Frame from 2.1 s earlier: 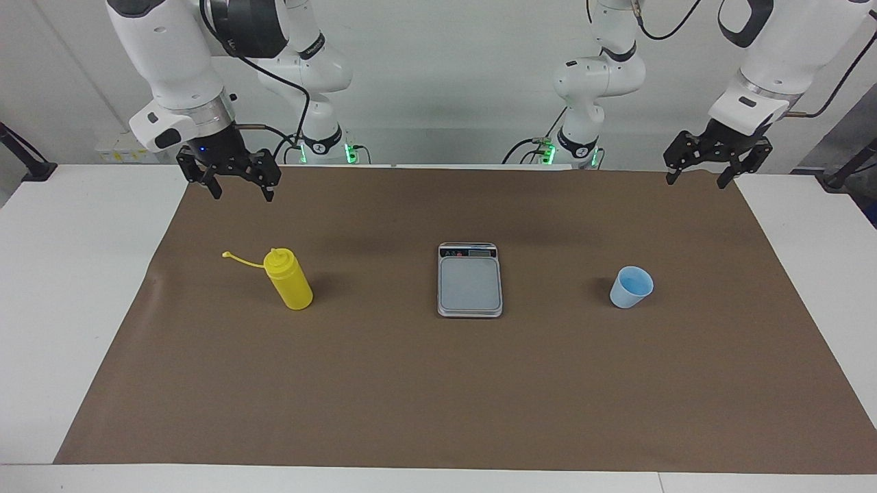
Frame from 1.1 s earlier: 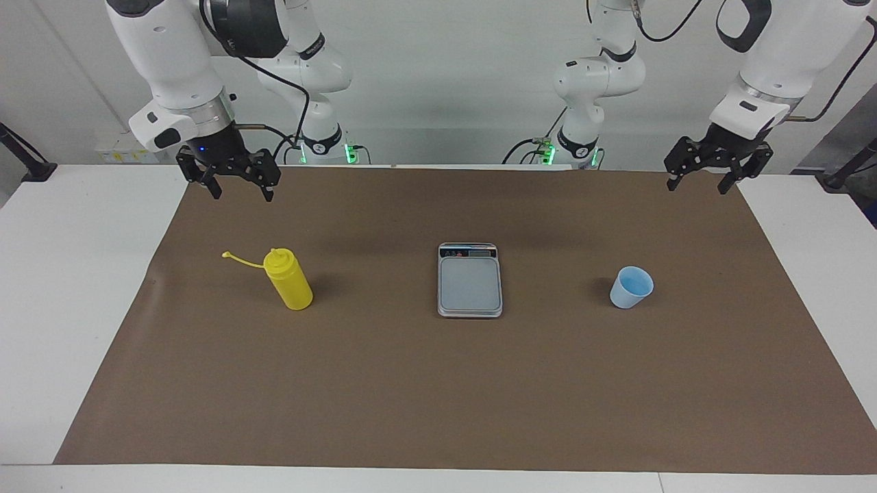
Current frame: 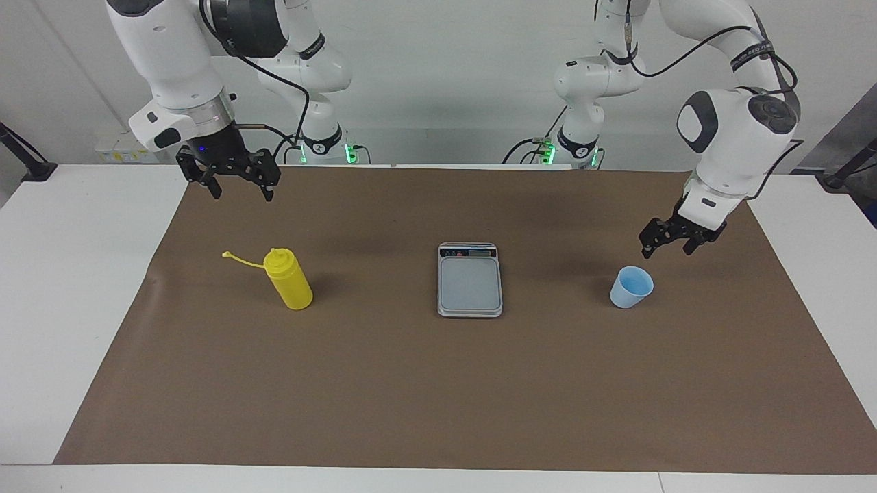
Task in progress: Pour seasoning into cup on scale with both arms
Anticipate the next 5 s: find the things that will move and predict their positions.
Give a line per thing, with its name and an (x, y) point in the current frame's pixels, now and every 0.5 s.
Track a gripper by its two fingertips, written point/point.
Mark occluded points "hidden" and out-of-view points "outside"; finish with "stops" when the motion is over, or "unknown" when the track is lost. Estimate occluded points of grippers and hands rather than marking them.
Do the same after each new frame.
blue plastic cup: (632, 288) (632, 288) (632, 288) (632, 288) (634, 289) (628, 276) (561, 264) (487, 258) (472, 266) stops
robot's left gripper: (649, 264)/(685, 258) (643, 275)/(675, 267) (635, 285)/(664, 276) (635, 290)/(653, 284) (648, 289)/(649, 289) (647, 279)/(648, 279) (568, 265)/(569, 265) (502, 262)/(504, 262) (484, 270)/(486, 270) (482, 272)/(483, 272) (480, 276)/(490, 276)

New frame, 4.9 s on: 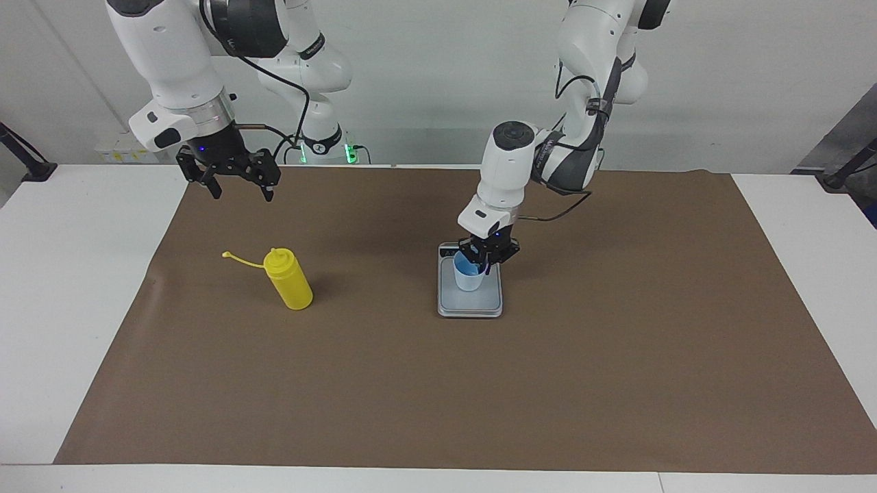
robot's left gripper: (480, 275)/(487, 275) (504, 271)/(544, 269) (558, 257)/(604, 255) (626, 223)/(675, 226) (656, 200)/(706, 204) (655, 196)/(704, 200) (659, 195)/(707, 195) stops
robot's right gripper: (220, 195)/(268, 197) (220, 195)/(268, 197) (220, 195)/(268, 197) (220, 195)/(268, 197) (220, 195)/(268, 197) (220, 195)/(268, 197) (220, 195)/(268, 197) (220, 195)/(268, 197) (206, 197)/(254, 202) (169, 230)/(205, 248) (143, 281)/(165, 307)

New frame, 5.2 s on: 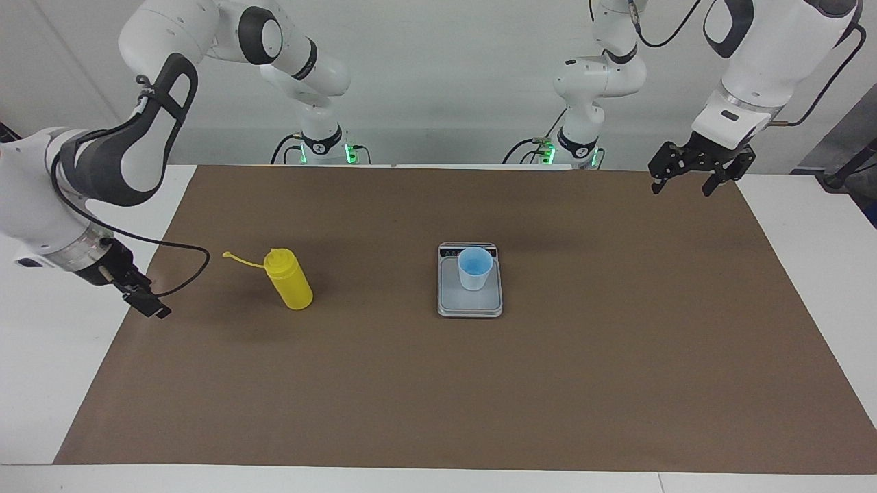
yellow squeeze bottle: (288, 278) (288, 278) (288, 278) (288, 278) (288, 278) (288, 278) (289, 278) (299, 287) (340, 290) (384, 292) (408, 287)
robot's right gripper: (147, 286)/(165, 313) (182, 295)/(195, 322) (216, 281)/(226, 308) (241, 264)/(248, 294) (259, 258)/(261, 292) (274, 261)/(271, 296) (297, 262)/(294, 295) (311, 275)/(307, 299) (358, 284)/(353, 305) (398, 286)/(396, 305) (421, 282)/(423, 298)

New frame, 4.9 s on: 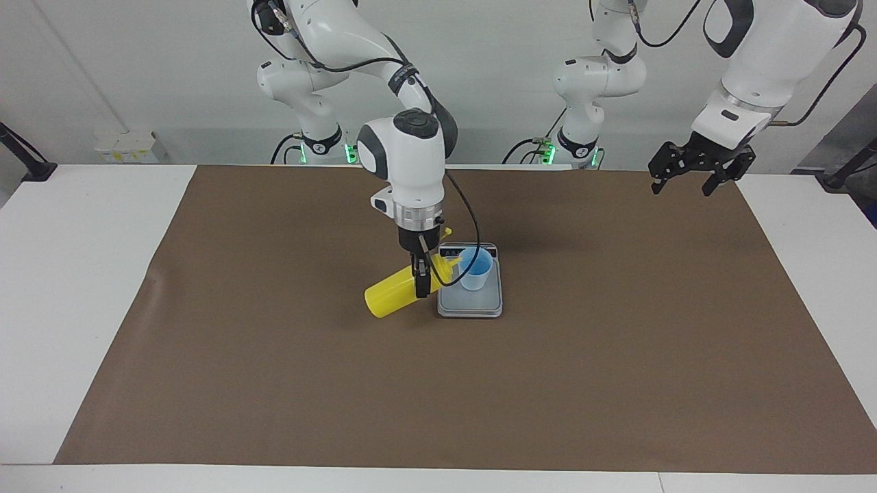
yellow squeeze bottle: (407, 286) (416, 289) (418, 292) (423, 286) (425, 280) (427, 280) (427, 281) (406, 288) (399, 287) (392, 285) (383, 289)
robot's right gripper: (419, 282)/(421, 298) (427, 288)/(433, 302) (429, 287)/(440, 298) (425, 286)/(441, 295) (432, 278)/(449, 285) (432, 283)/(450, 289) (431, 288)/(448, 295) (412, 289)/(421, 299) (409, 286)/(410, 300) (406, 281)/(402, 299) (385, 289)/(377, 308)

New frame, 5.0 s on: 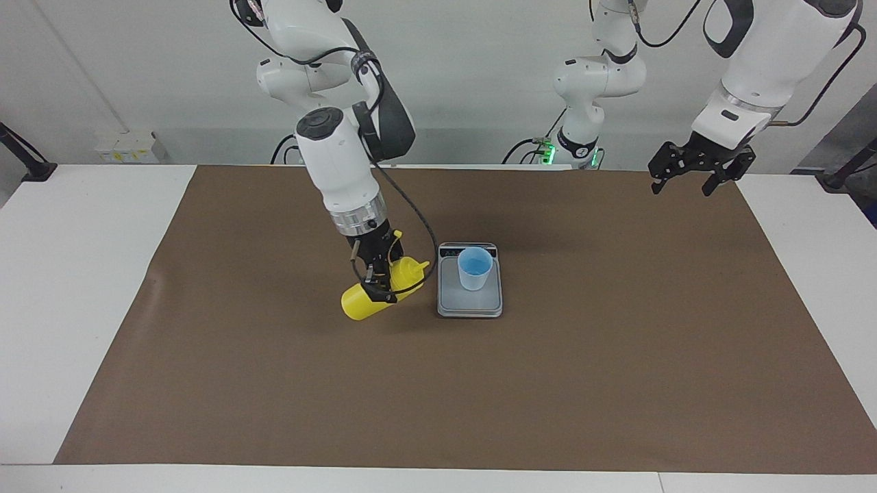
yellow squeeze bottle: (382, 289) (336, 292) (312, 283) (295, 278) (290, 276) (291, 276) (294, 278) (292, 279) (284, 278) stops
robot's right gripper: (384, 289)/(375, 309) (351, 286)/(340, 307) (320, 276)/(310, 298) (307, 268)/(298, 288) (302, 267)/(295, 286) (305, 261)/(296, 287) (298, 258)/(284, 291) (280, 259)/(266, 291) (266, 253)/(256, 284) (252, 248)/(249, 277) (233, 231)/(238, 257)

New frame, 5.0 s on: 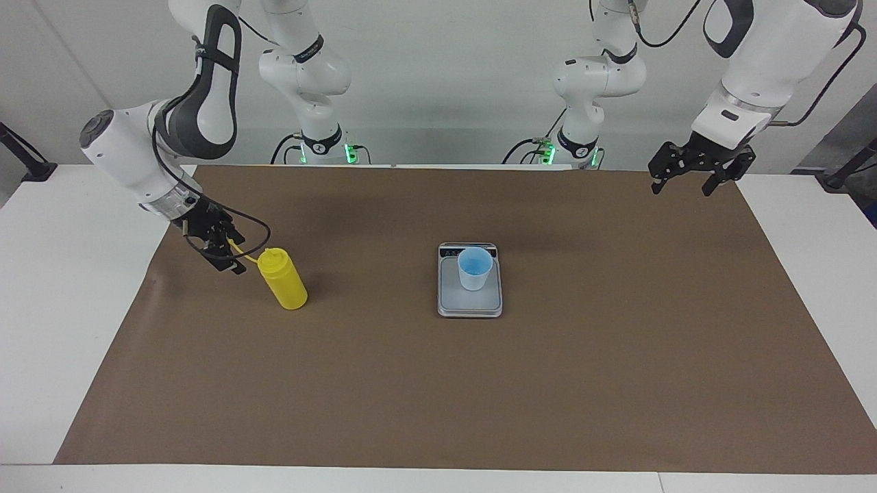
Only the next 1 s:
robot's right gripper: (233, 230)/(238, 256) (219, 215)/(239, 234) (225, 203)/(259, 217)

